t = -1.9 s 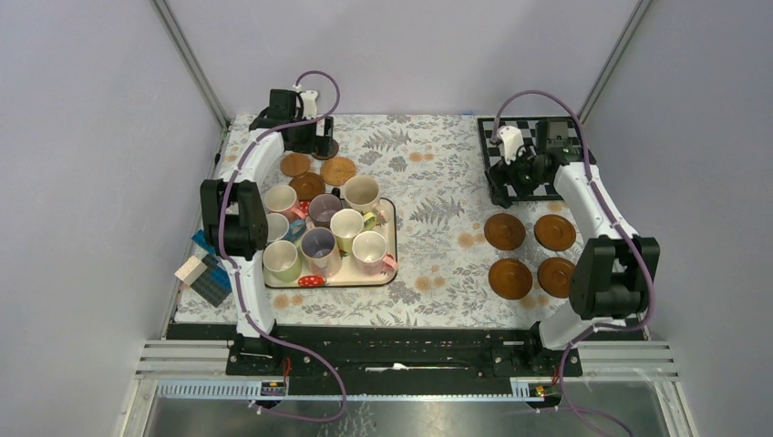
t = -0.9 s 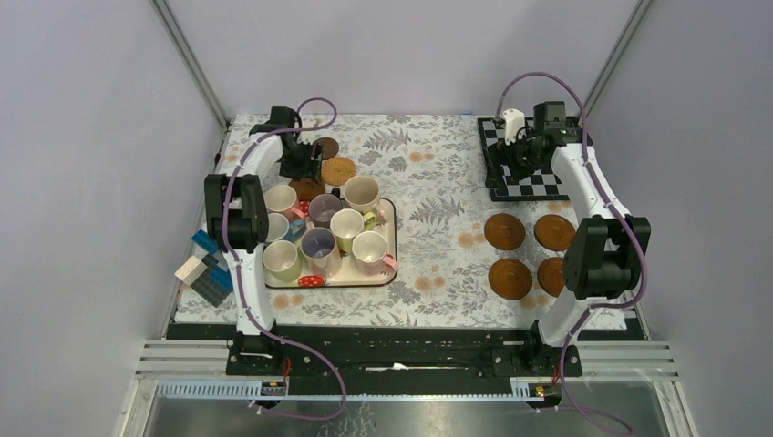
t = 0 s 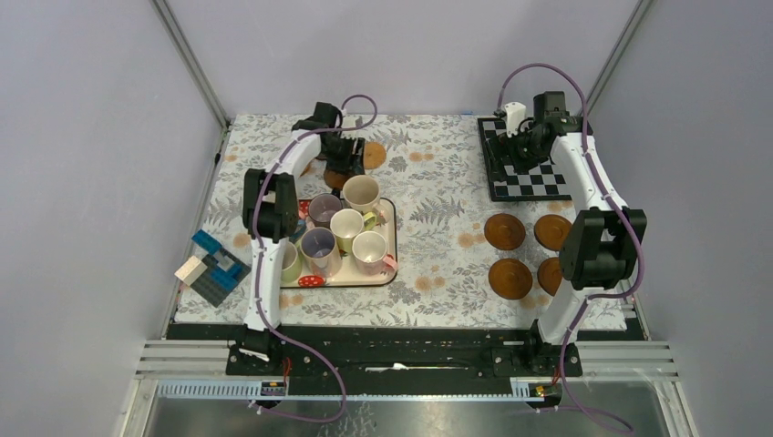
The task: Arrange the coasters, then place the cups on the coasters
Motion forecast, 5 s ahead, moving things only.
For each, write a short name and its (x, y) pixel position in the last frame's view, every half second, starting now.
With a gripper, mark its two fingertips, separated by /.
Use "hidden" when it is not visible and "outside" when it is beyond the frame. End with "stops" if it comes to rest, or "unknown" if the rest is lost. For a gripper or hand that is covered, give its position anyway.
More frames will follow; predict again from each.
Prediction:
large brown wooden coaster: (342, 176) (368, 178) (395, 180) (395, 180) (395, 180) (397, 180) (431, 206) (449, 228) (455, 229) stops
robot's left gripper: (351, 175)/(365, 177) (395, 179)/(410, 184) (387, 165)/(408, 170) (319, 113)/(346, 113) (292, 145)/(320, 141) (290, 143)/(318, 140) (293, 148)/(320, 144) (298, 149)/(326, 145) (306, 149)/(333, 147) (318, 130)/(344, 129) (347, 139)/(371, 142)
robot's right gripper: (492, 179)/(518, 166) (490, 176)/(517, 166) (471, 175)/(497, 166) (416, 171)/(441, 160) (398, 177)/(423, 166) (403, 181)/(419, 173) (438, 205)/(450, 198) (456, 228)/(467, 220) (461, 230)/(475, 221) (448, 203)/(472, 190) (446, 190)/(473, 179)

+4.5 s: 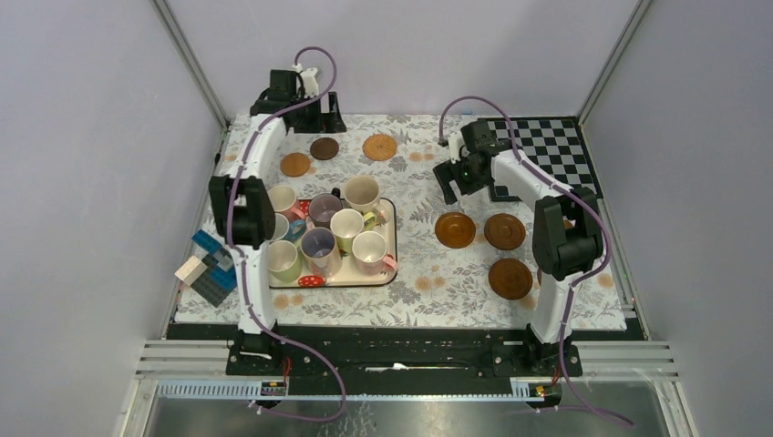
woven tan coaster: (379, 147) (379, 147) (381, 150) (389, 167) (389, 167) (388, 166) (392, 168) (402, 182) (413, 201) (414, 220) (417, 235)
robot's left gripper: (320, 129)/(346, 129) (347, 139)/(371, 143) (350, 141)/(371, 149) (367, 163)/(386, 172) (344, 127)/(367, 129) (302, 121)/(329, 120) (295, 136)/(322, 133) stops
robot's right gripper: (448, 202)/(472, 189) (446, 190)/(473, 179) (452, 189)/(479, 179) (450, 183)/(475, 174) (422, 169)/(446, 161) (395, 169)/(418, 159) (397, 164)/(417, 153) (417, 185)/(435, 173) (423, 205)/(440, 190) (419, 222)/(433, 203) (424, 235)/(435, 213)

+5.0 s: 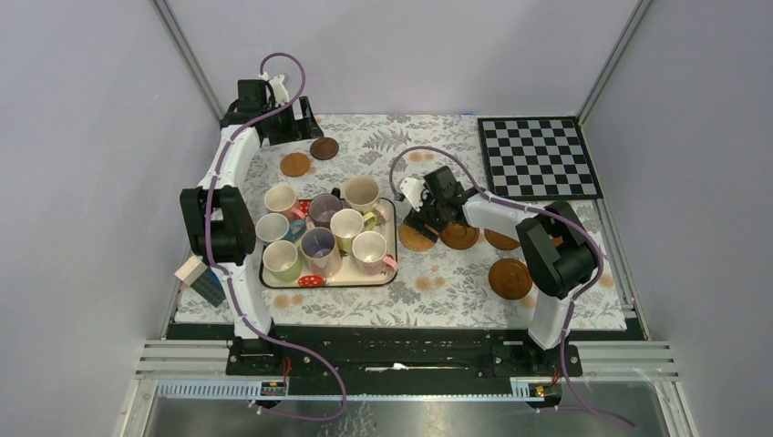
woven tan coaster: (417, 234) (426, 251) (443, 268) (459, 278) stops
small dark brown coaster: (324, 148) (324, 148) (324, 148) (324, 148) (324, 148) (324, 148) (324, 148) (324, 148) (330, 149) (362, 160) (363, 160)
robot's left gripper: (295, 138)/(321, 133) (296, 139)/(322, 133) (298, 139)/(323, 133) (300, 139)/(326, 133) (294, 131)/(321, 126) (296, 145)/(322, 143) (293, 132)/(318, 129) (304, 145)/(323, 141) (336, 147)/(347, 146) (370, 159)/(383, 160) (327, 143)/(344, 141)
robot's right gripper: (424, 235)/(435, 213) (430, 252)/(440, 227) (449, 269)/(458, 241) (467, 280)/(477, 252) (461, 268)/(474, 239) (428, 220)/(446, 197) (412, 207)/(428, 190) (427, 198)/(446, 185) (436, 195)/(456, 183) stops

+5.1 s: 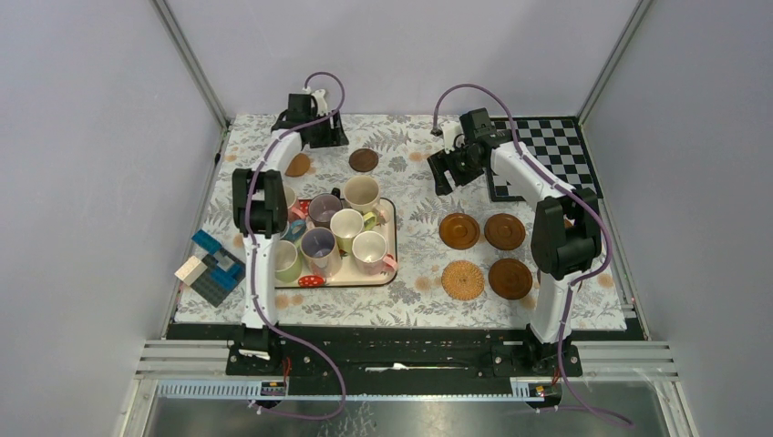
small dark brown coaster: (364, 159) (375, 163) (403, 171) stops
small orange wooden coaster: (295, 164) (295, 164) (295, 164) (295, 164) (295, 164) (301, 163) (331, 157) hidden (366, 147) (366, 147) (376, 155)
robot's left gripper: (332, 143)/(348, 142) (358, 158)/(371, 157) (387, 174)/(398, 175) (299, 138)/(318, 132) (272, 151)/(294, 142) (279, 167)/(296, 160) (331, 162)/(344, 161) (374, 165)/(386, 167) (348, 151)/(364, 151) (348, 140)/(364, 139) (364, 146)/(375, 148)
robot's right gripper: (438, 193)/(458, 181) (438, 193)/(458, 181) (438, 193)/(459, 181) (436, 188)/(456, 177) (420, 179)/(441, 169) (422, 177)/(443, 167) (439, 179)/(460, 170) stops

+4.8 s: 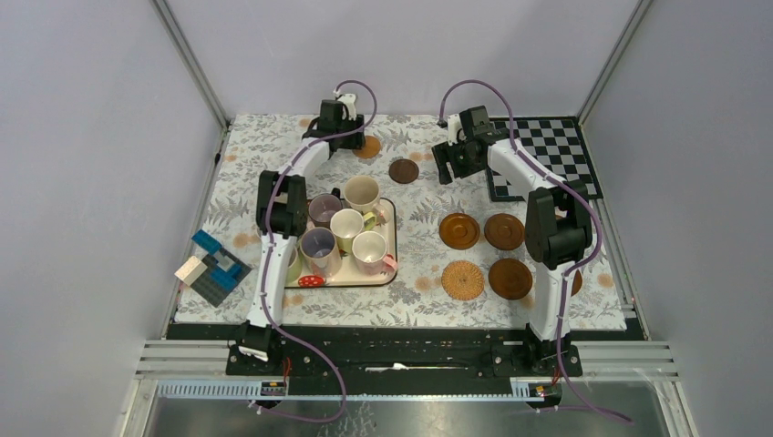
small dark brown coaster: (403, 171) (415, 179) (439, 190) (442, 191) hidden hidden hidden hidden hidden hidden hidden
small orange wooden coaster: (366, 147) (390, 165) (410, 178) stops
robot's left gripper: (351, 141)/(365, 142) (377, 155)/(386, 159) (399, 171)/(410, 176) (353, 120)/(375, 129) (317, 195)/(327, 214) (316, 257)/(316, 277) (315, 265)/(313, 284) (314, 244)/(315, 264) (313, 270)/(309, 288) (314, 280)/(310, 298) (314, 277)/(310, 296)
robot's right gripper: (441, 182)/(462, 173) (441, 181)/(462, 172) (441, 181)/(461, 173) (435, 183)/(454, 173) (427, 210)/(443, 199) (415, 218)/(431, 209) (411, 224)/(426, 216) (410, 225)/(426, 216) (411, 227)/(426, 219) (402, 227)/(416, 221) (393, 234)/(408, 229)

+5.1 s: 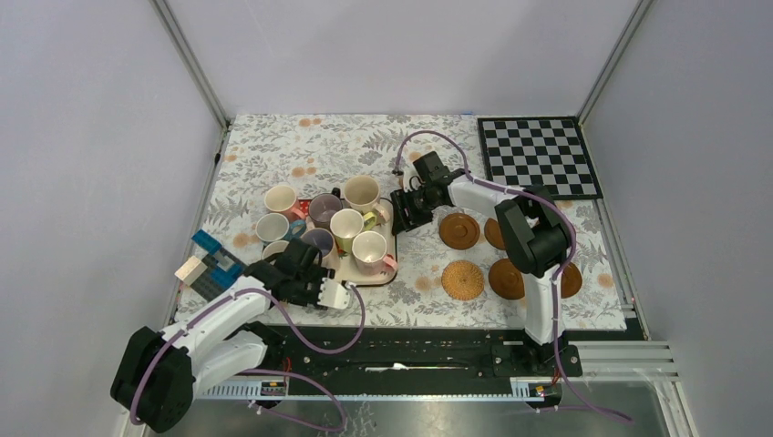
black-rimmed mushroom tray: (330, 243) (329, 241) (323, 230) (314, 210) (311, 196) (310, 191) stops
salmon pink cup: (283, 202) (281, 200) (278, 190) (271, 173) (271, 157) (271, 151) stops
mauve cup with black handle: (326, 210) (325, 209) (320, 197) (312, 180) (310, 166) (309, 161) stops
tall cream cup: (361, 194) (361, 193) (355, 182) (347, 166) (344, 153) (342, 148) stops
blue cup with white interior: (275, 228) (274, 227) (269, 215) (263, 197) (263, 180) (261, 174) stops
pale yellow-green cup: (348, 227) (347, 226) (341, 215) (332, 195) (329, 182) (328, 176) stops
light green cup: (281, 260) (279, 257) (274, 245) (268, 225) (264, 208) (263, 202) stops
tall cup with lavender interior: (320, 249) (319, 247) (313, 236) (306, 215) (301, 199) (299, 192) stops
pale pink cup: (371, 251) (370, 249) (362, 238) (354, 216) (349, 203) (347, 197) stops
robot's left gripper: (312, 278)/(309, 294) (310, 280)/(309, 289) (304, 269)/(304, 276) (298, 250)/(299, 256) (293, 227)/(294, 233) (303, 222)/(308, 239) (351, 218)/(356, 240) (405, 194)/(413, 214) (407, 181)/(417, 201) stops
robot's right gripper: (393, 233)/(405, 230) (390, 228)/(395, 227) (386, 218)/(389, 217) (375, 202)/(379, 201) (369, 188)/(374, 187) (364, 187)/(377, 184) (398, 161)/(416, 158) (447, 180)/(466, 181) stops

